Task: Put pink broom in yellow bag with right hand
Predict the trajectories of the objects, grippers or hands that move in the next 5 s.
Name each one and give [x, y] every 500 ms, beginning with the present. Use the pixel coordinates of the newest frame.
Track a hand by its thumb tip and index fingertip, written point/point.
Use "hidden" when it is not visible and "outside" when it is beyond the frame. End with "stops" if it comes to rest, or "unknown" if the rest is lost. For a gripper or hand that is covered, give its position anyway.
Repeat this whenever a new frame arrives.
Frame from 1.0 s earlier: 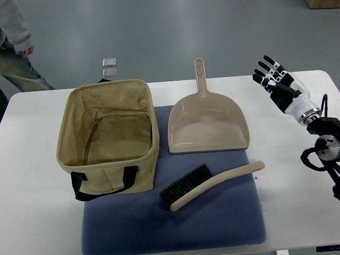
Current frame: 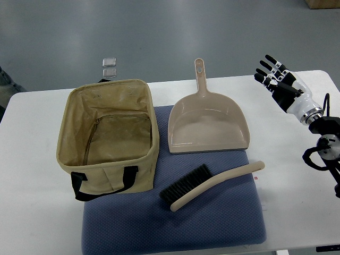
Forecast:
pink hand broom with black bristles: [206, 185] [206, 185] [206, 185] [206, 185] [206, 185] [206, 185] [206, 185] [205, 183] [212, 144] [217, 83] [155, 63]
white and black robot hand: [256, 76]/[267, 56] [253, 76]/[264, 54] [256, 75]/[267, 52] [246, 99]/[247, 64] [238, 150]/[217, 111] [241, 180]/[211, 147] [239, 183]/[217, 164] [238, 171]/[225, 160] [247, 130]/[239, 122] [257, 70]/[249, 60] [197, 43]/[187, 33]

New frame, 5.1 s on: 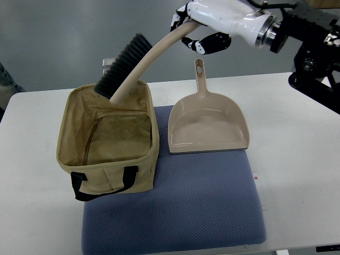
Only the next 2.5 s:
pink hand broom with black bristles: [140, 62] [129, 88] [117, 114] [110, 129] stops
white and black robot hand: [183, 39]/[172, 30] [200, 39]/[196, 18] [217, 38]/[219, 7] [233, 43]/[241, 9] [249, 57]/[261, 33] [266, 71]/[280, 57]

